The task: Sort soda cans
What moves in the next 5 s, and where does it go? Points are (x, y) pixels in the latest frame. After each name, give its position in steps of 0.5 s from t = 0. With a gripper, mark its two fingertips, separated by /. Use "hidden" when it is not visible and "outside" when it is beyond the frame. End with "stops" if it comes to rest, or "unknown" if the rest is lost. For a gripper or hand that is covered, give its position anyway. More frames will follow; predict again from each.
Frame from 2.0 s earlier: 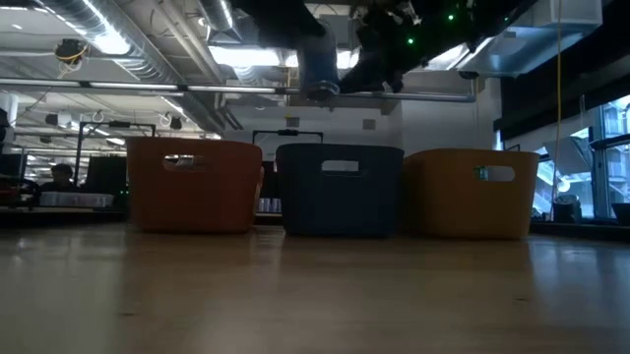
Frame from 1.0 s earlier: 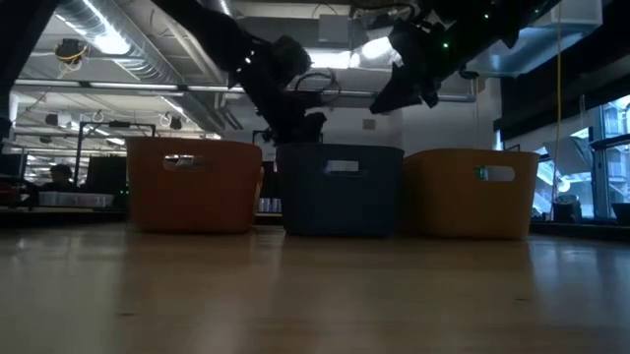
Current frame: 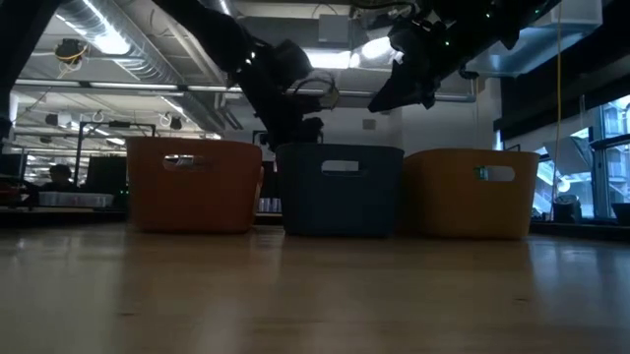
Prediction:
left gripper: (289, 172)/(320, 169) (271, 81)/(288, 75) (239, 38)/(261, 28) (200, 66)/(216, 62) (179, 95)/(199, 97) (158, 125)/(183, 133) (151, 161)/(189, 167) (152, 171)/(194, 176) (157, 181)/(193, 185) (163, 192)/(191, 196) (164, 192)/(187, 196)

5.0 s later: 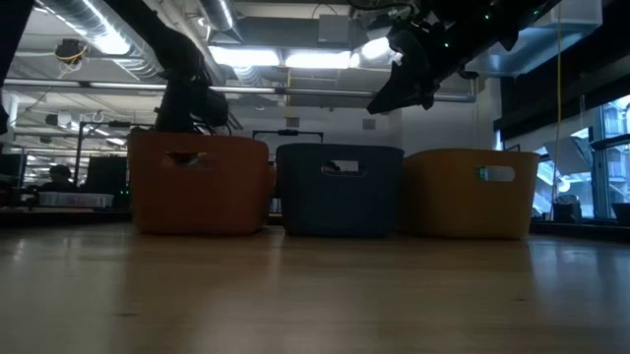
clear bottle with blue label: hidden (174, 148) (219, 94) (283, 58) (304, 49) (313, 64) (315, 120) (317, 179) hidden hidden hidden
left gripper: (164, 192)/(187, 196) (156, 133)/(177, 142) (196, 84)/(225, 81) (258, 56)/(285, 45) (282, 45)/(312, 29) (294, 56)/(325, 43) (297, 108)/(328, 105) (295, 169)/(324, 166) (292, 179)/(319, 176) stops
right gripper: (367, 108)/(372, 114) (367, 108)/(372, 114) (362, 101)/(367, 107) (346, 62)/(349, 68) (334, 72)/(338, 78) (342, 87)/(346, 93) (365, 99)/(369, 105) (369, 101)/(374, 107) stops

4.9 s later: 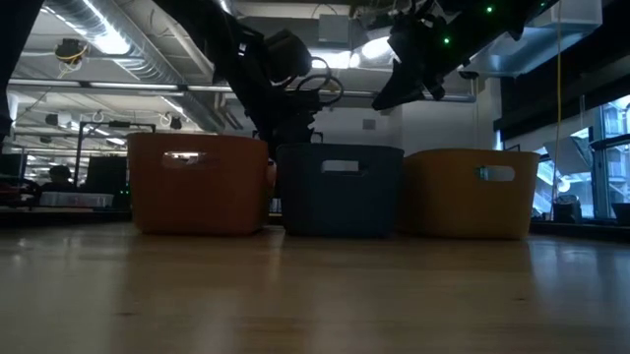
left gripper: (287, 178)/(314, 175) (287, 182)/(315, 179) (287, 182)/(315, 179) (286, 182)/(316, 179) (285, 125)/(305, 121) (229, 97)/(239, 88) (101, 69)/(123, 79) outside outside outside outside
right gripper: (371, 104)/(376, 110) (371, 104)/(376, 110) (371, 104)/(376, 110) (371, 104)/(376, 110) (372, 105)/(377, 111) (372, 105)/(377, 111) (371, 104)/(376, 110) (370, 103)/(375, 109) (369, 102)/(374, 108) (363, 107)/(368, 113) (352, 120)/(356, 126)

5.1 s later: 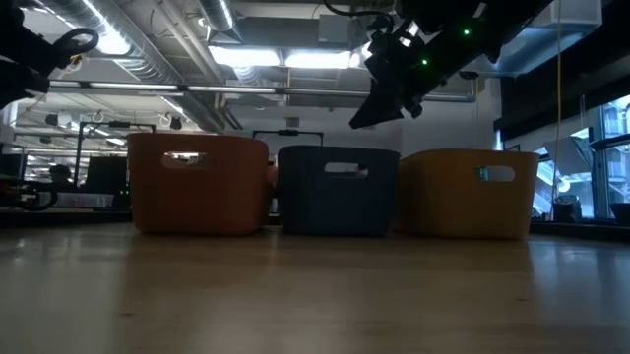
blue and silver can: hidden hidden hidden (91, 41) (248, 22) (272, 36) (297, 51) (324, 92) (338, 148) (338, 185) hidden
left gripper: outside outside outside (56, 28)/(104, 3) (215, 28)/(244, 3) (243, 28)/(276, 12) (271, 29)/(308, 20) (304, 70)/(336, 64) (319, 130)/(348, 125) (319, 172)/(347, 168) (321, 168)/(350, 167)
right gripper: (349, 123)/(353, 129) (349, 123)/(353, 129) (350, 123)/(354, 129) (345, 86)/(349, 91) (313, 22)/(316, 31) (320, 50)/(324, 58) (327, 78)/(332, 84) (367, 89)/(372, 94) (383, 98)/(388, 104) (381, 103)/(386, 109) (381, 103)/(386, 109)

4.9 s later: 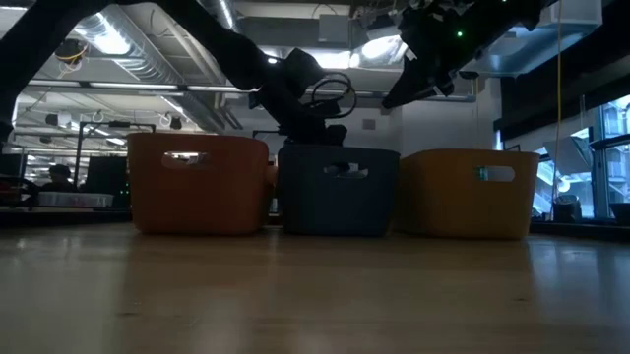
left gripper: (317, 177)/(350, 174) (339, 134)/(350, 137) (279, 77)/(285, 64) (233, 82)/(235, 59) (237, 77)/(237, 50) (238, 74)/(238, 47) (238, 72)/(239, 44) (237, 78)/(237, 51) (243, 84)/(244, 65) (247, 100)/(248, 82) (247, 103)/(247, 86)
right gripper: (381, 103)/(386, 109) (381, 101)/(386, 107) (378, 95)/(383, 100) (386, 68)/(391, 74) (448, 31)/(456, 35) (504, 44)/(512, 46) (559, 57)/(567, 56) outside outside outside outside

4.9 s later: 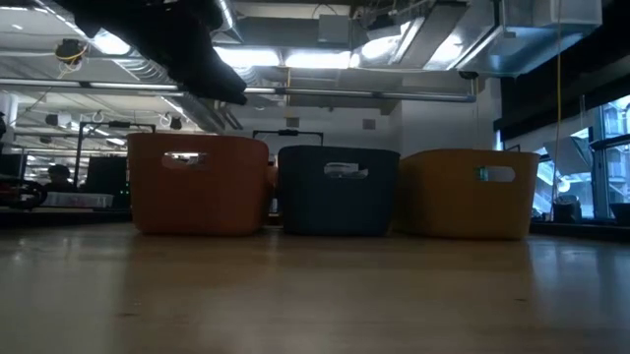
plastic bottle with blue label: hidden hidden hidden (482, 106) (398, 69) (348, 53) (348, 67) (347, 91) (350, 138) (350, 172) hidden
left gripper: (247, 103)/(247, 86) (246, 104)/(246, 86) (245, 104)/(246, 87) (244, 106)/(246, 88) (270, 69)/(274, 52) (296, 61)/(302, 48) (311, 85)/(317, 77) (288, 87)/(294, 80) (241, 84)/(248, 78) (240, 93)/(245, 87) (240, 93)/(245, 87)
right gripper: outside outside outside (482, 81)/(498, 97) (399, 52)/(419, 61) (350, 40)/(373, 45) (349, 53)/(373, 57) (346, 80)/(368, 83) (344, 129)/(364, 128) (342, 166)/(362, 164) (349, 161)/(364, 159)

